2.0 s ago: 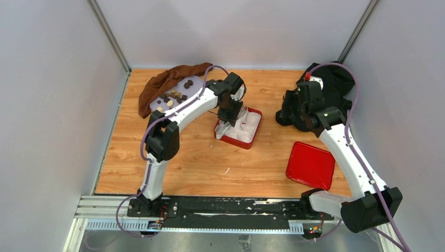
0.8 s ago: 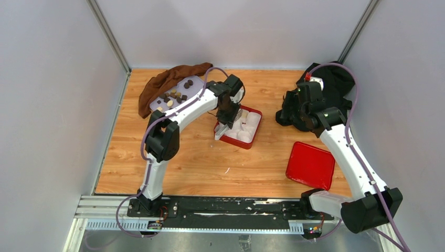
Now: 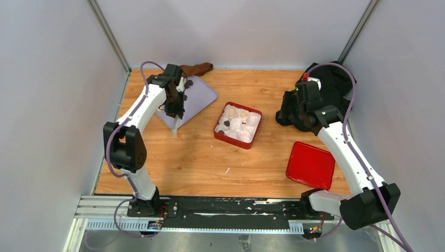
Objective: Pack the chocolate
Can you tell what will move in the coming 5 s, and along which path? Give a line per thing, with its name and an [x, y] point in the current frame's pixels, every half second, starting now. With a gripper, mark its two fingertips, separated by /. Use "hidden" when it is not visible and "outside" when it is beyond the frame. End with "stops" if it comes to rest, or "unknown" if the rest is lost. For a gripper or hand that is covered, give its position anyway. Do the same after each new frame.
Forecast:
metal tongs: [178, 111] [181, 112] [181, 111] [180, 108] [180, 108] [207, 125] [220, 135] [222, 135] [223, 134] [223, 129] [223, 123]
dark oval chocolate: hidden hidden hidden hidden hidden [222, 108] [237, 123] stops
robot's left gripper: [178, 118]/[182, 118] [176, 122]/[183, 121] [176, 117]/[184, 116] [176, 114]/[182, 113] [175, 112]/[181, 111] [206, 126]/[211, 128] [219, 136]/[224, 139] [221, 134]/[226, 136] [220, 134]/[226, 136] [220, 133]/[226, 136] [222, 126]/[227, 129]

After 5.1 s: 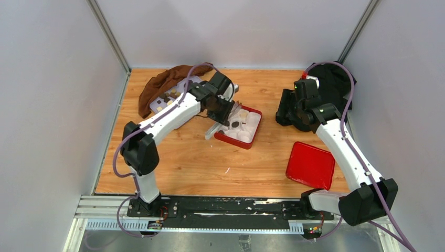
metal tongs: [222, 122] [172, 124] [170, 124] [170, 120] [172, 118] [178, 118] [216, 135] [220, 142] [219, 142] [217, 138] [215, 132]
dark chunky chocolate: [167, 94] hidden hidden hidden hidden hidden [232, 121] [237, 132] [236, 136] stops
robot's left gripper: [220, 121]/[225, 124] [171, 130]/[177, 129] [168, 131]/[175, 130] [168, 125]/[175, 124] [169, 125]/[175, 124] [176, 120]/[182, 121] [215, 133]/[220, 137] [218, 142]/[223, 146] [216, 141]/[221, 145] [214, 141]/[220, 146] [214, 136]/[219, 140]

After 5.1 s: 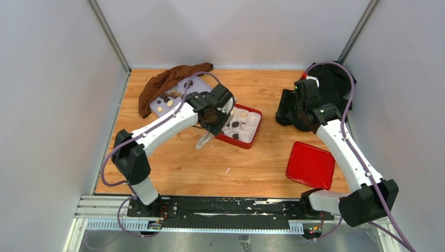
metal tongs: [214, 131] [198, 123] [185, 120] [172, 117] [171, 114] [196, 118] [231, 127] [239, 128] stops
cream round chocolate: [170, 103] hidden hidden hidden hidden [236, 107] [246, 112] [255, 115] stops
robot's left gripper: [211, 131]/[217, 134] [165, 121]/[172, 120] [164, 124]/[173, 123] [166, 122]/[174, 121] [167, 120]/[173, 119] [190, 119]/[196, 120] [235, 125]/[241, 128] [237, 128]/[242, 131] stops

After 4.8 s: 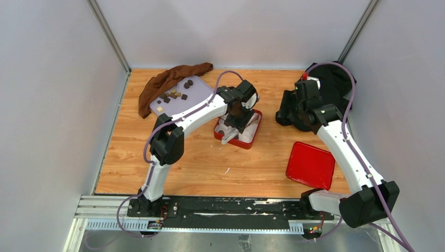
metal tongs: [240, 129] [238, 127] [209, 120] [182, 113] [182, 110] [180, 108] [181, 105] [186, 100] [227, 130] [235, 136] [236, 138]
dark square chocolate: [184, 97] [184, 97] hidden hidden hidden hidden hidden hidden [248, 121] [251, 125] [252, 127]
robot's left gripper: [236, 129]/[243, 132] [235, 127]/[241, 130] [184, 110]/[191, 111] [176, 119]/[184, 120] [175, 115]/[183, 116] [176, 112]/[183, 113] [177, 110]/[183, 110] [181, 104]/[188, 105] [226, 132]/[231, 136] [233, 137]/[238, 140] [233, 138]/[238, 142]

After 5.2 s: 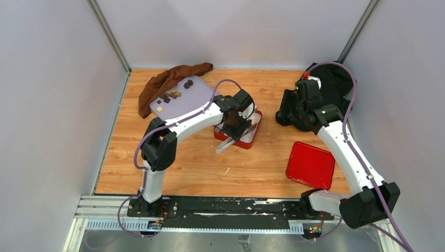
metal tongs: [236, 138] [235, 135] [208, 111] [166, 112] [163, 113] [163, 114] [163, 113] [161, 111] [166, 110] [182, 118] [216, 142]
cream square chocolate: [160, 109] [160, 109] hidden hidden hidden hidden hidden hidden hidden hidden [242, 137]
robot's left gripper: [233, 138]/[238, 141] [233, 136]/[239, 140] [205, 110]/[210, 111] [163, 120]/[169, 119] [160, 122]/[168, 120] [160, 123]/[168, 121] [158, 122]/[166, 119] [159, 120]/[165, 118] [160, 120]/[166, 119] [182, 120]/[188, 120] [217, 143]/[222, 146]

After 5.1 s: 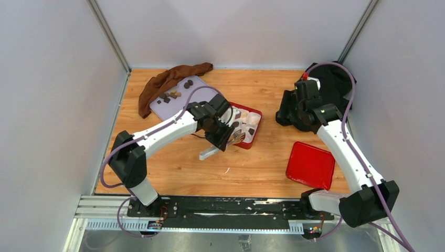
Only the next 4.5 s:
metal tongs: [222, 147] [225, 145] [227, 144] [227, 144] [226, 142] [211, 138] [193, 142] stops
robot's left gripper: [219, 146]/[224, 149] [224, 145]/[229, 148] [225, 144]/[230, 148] [225, 144]/[230, 148] [224, 143]/[229, 146] [206, 136]/[211, 138] [189, 141]/[194, 142] [185, 116]/[201, 119] [193, 108]/[211, 110] [196, 107]/[215, 108]
robot's right gripper: [282, 113]/[302, 117] [282, 113]/[303, 117] [282, 113]/[303, 117] [282, 113]/[303, 117] [282, 113]/[303, 117] [282, 113]/[302, 117] [283, 116]/[304, 121] [287, 150]/[303, 153] [286, 163]/[291, 164] [279, 147]/[279, 147]

